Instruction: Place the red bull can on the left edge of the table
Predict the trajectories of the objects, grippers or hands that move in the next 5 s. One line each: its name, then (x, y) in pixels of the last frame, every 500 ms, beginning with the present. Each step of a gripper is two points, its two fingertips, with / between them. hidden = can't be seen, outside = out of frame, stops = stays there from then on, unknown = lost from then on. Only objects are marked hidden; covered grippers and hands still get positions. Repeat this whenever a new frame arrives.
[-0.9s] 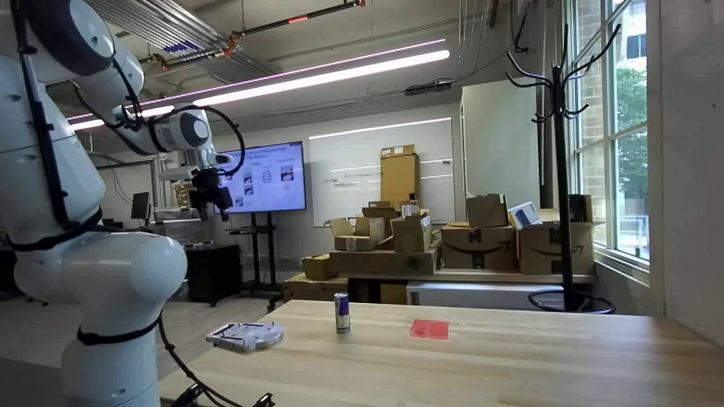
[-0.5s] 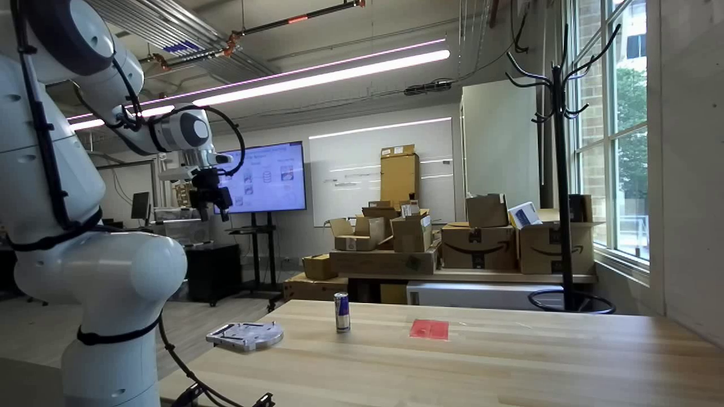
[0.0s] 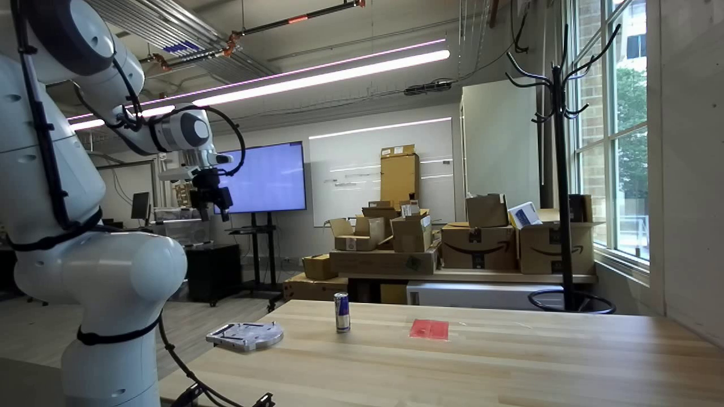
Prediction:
gripper: (227, 220)/(206, 221) (250, 222)/(232, 221) (291, 232)/(278, 228) (314, 244)/(304, 239) (324, 261)/(313, 256) (341, 270)/(331, 266) (345, 285)/(335, 281) (344, 293)/(333, 290) (346, 294)/(335, 291) (347, 298)/(335, 294) (346, 303)/(334, 299)

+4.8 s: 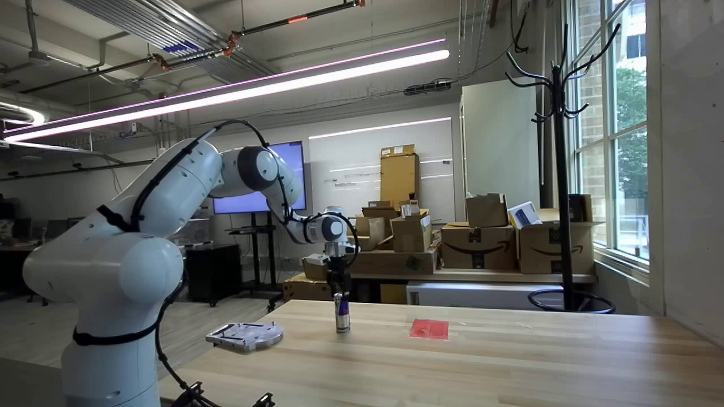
Red Bull can: (342, 313) (342, 313) (332, 301) (321, 288) (265, 288) (240, 304) (244, 311) (244, 315) stops
gripper: (346, 301)/(334, 298) (345, 304)/(335, 301) (344, 303)/(337, 301) (327, 283)/(318, 280) (267, 279)/(257, 276) (246, 295)/(233, 294) (251, 300)/(238, 300) (251, 305)/(238, 304) (254, 305)/(235, 304) (253, 280)/(232, 278) (278, 257)/(259, 254)

